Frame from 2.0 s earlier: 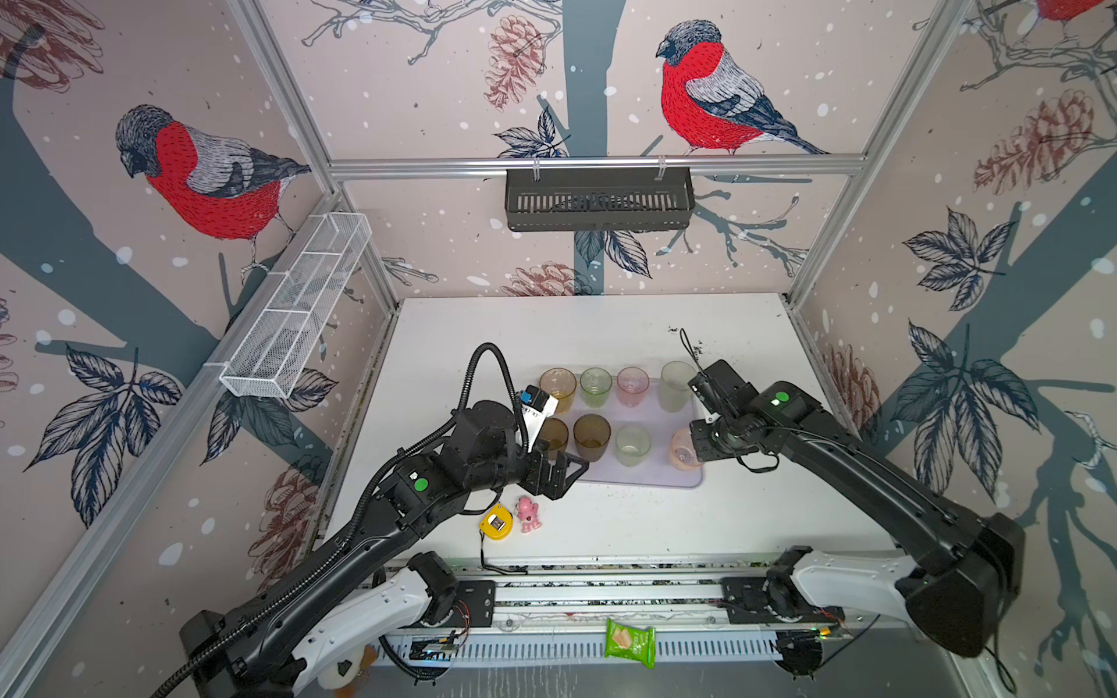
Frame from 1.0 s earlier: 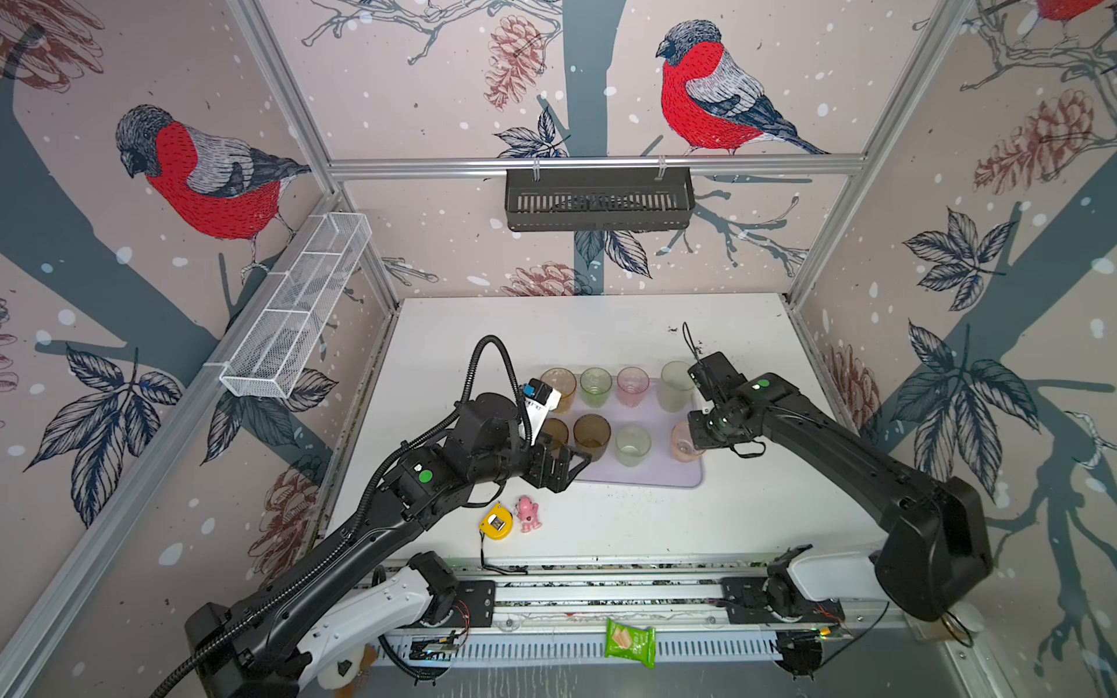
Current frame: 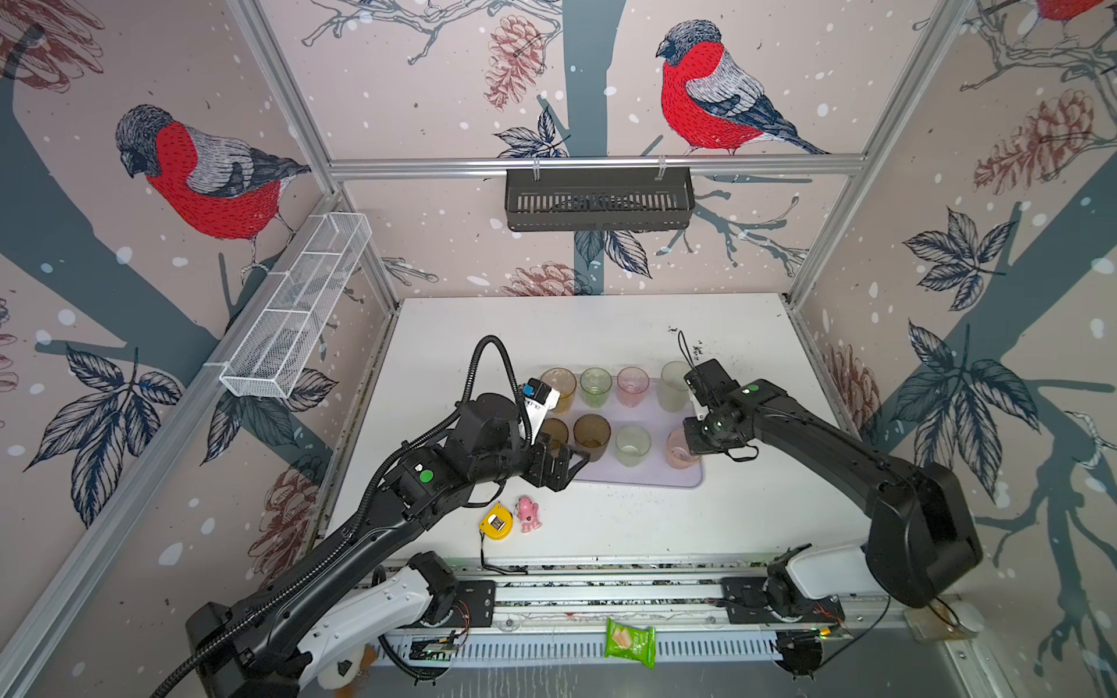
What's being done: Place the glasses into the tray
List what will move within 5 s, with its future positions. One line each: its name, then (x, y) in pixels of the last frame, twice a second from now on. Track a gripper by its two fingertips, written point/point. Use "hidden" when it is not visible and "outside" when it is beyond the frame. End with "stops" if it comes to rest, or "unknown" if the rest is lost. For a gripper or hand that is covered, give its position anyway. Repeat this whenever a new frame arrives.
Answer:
robot's left gripper: (552, 438)/(589, 456) (552, 439)/(589, 457) (552, 439)/(589, 457) (552, 439)/(589, 457) (551, 439)/(588, 457) (552, 440)/(589, 458) (556, 433)/(593, 450) (557, 424)/(595, 440) (549, 416)/(589, 426) (511, 411)/(544, 404) (504, 408)/(524, 399)
robot's right gripper: (697, 443)/(698, 443) (696, 445)/(698, 445) (696, 445)/(698, 445) (696, 446)/(698, 446) (694, 446)/(698, 446) (691, 446)/(701, 445) (690, 440)/(707, 439) (696, 417)/(718, 417) (707, 397)/(737, 399) (710, 391)/(750, 398) (706, 396)/(747, 404)

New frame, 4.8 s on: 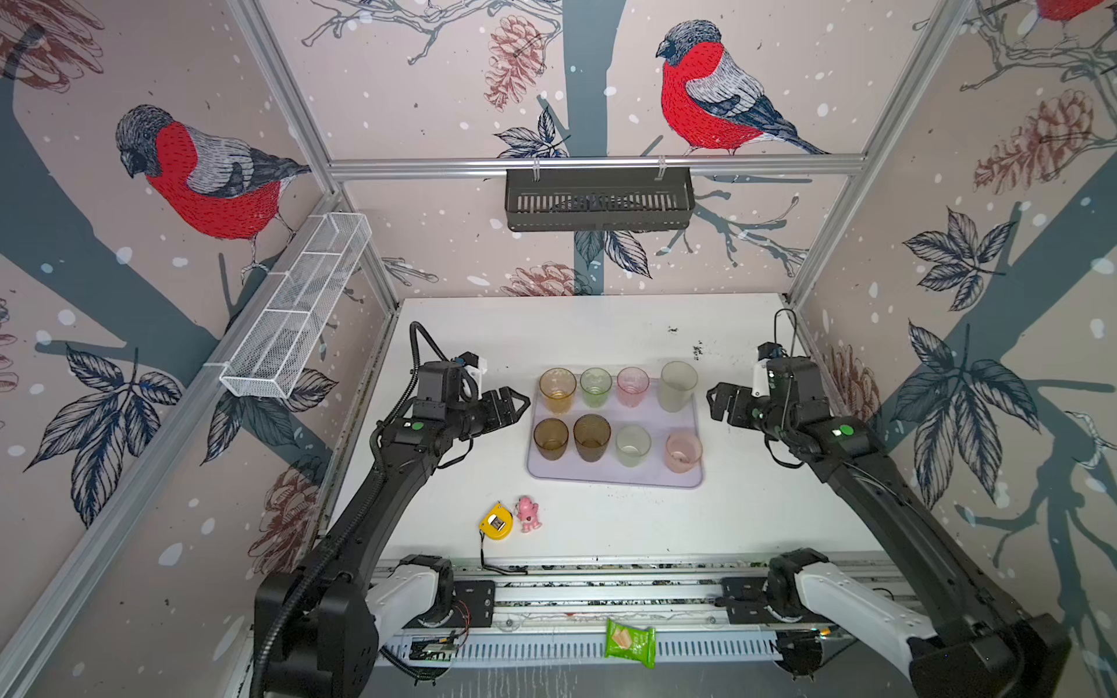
robot's left gripper: (502, 412)/(529, 401) (514, 411)/(528, 404) (523, 417)/(535, 411) (532, 419)/(539, 416) (537, 416)/(541, 414) (536, 418)/(538, 417) (526, 421)/(528, 420) (519, 422)/(524, 420) (500, 422)/(519, 414) (471, 420)/(508, 407) (442, 430)/(484, 414)
robot's right gripper: (708, 393)/(749, 402) (704, 395)/(745, 402) (704, 394)/(745, 401) (704, 394)/(746, 401) (708, 393)/(750, 401) (709, 393)/(751, 402) (709, 393)/(751, 401) (708, 391)/(750, 399) (716, 380)/(759, 390) (734, 377)/(778, 390) (760, 382)/(805, 401)

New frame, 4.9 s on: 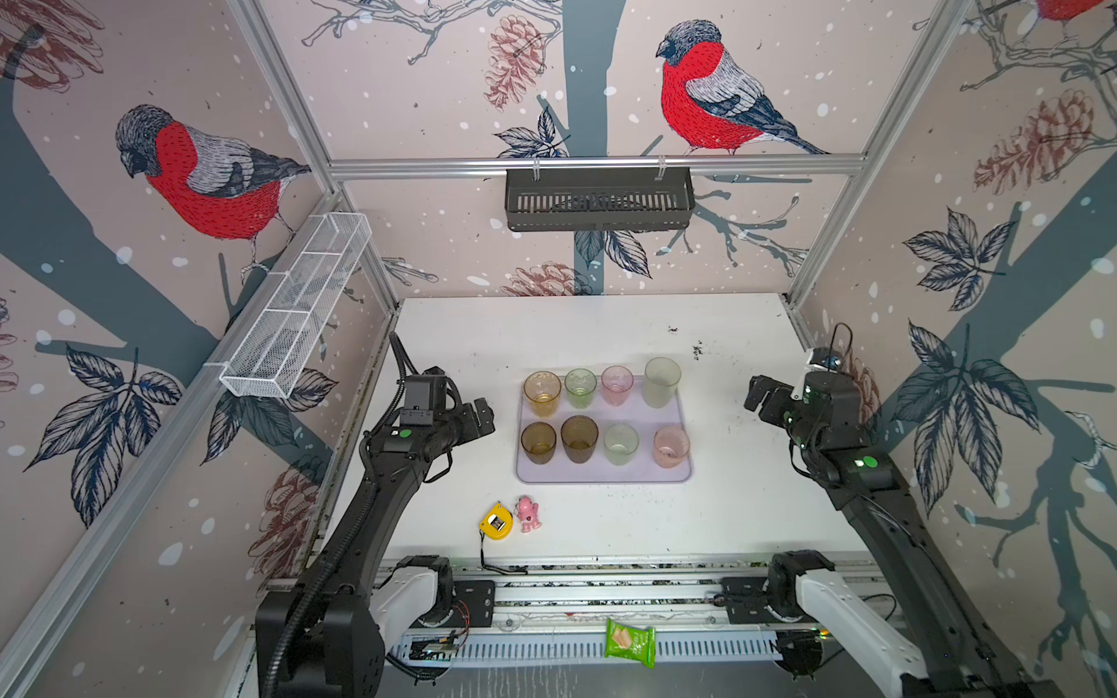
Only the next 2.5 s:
robot's left gripper: (451, 429)/(491, 413) (414, 440)/(458, 420) (410, 438)/(455, 424) (415, 430)/(460, 420) (417, 412)/(462, 403) (420, 400)/(464, 390)
robot's right gripper: (753, 379)/(798, 396) (783, 397)/(827, 422) (770, 416)/(816, 435) (769, 418)/(814, 435) (761, 398)/(806, 411) (755, 388)/(799, 400)

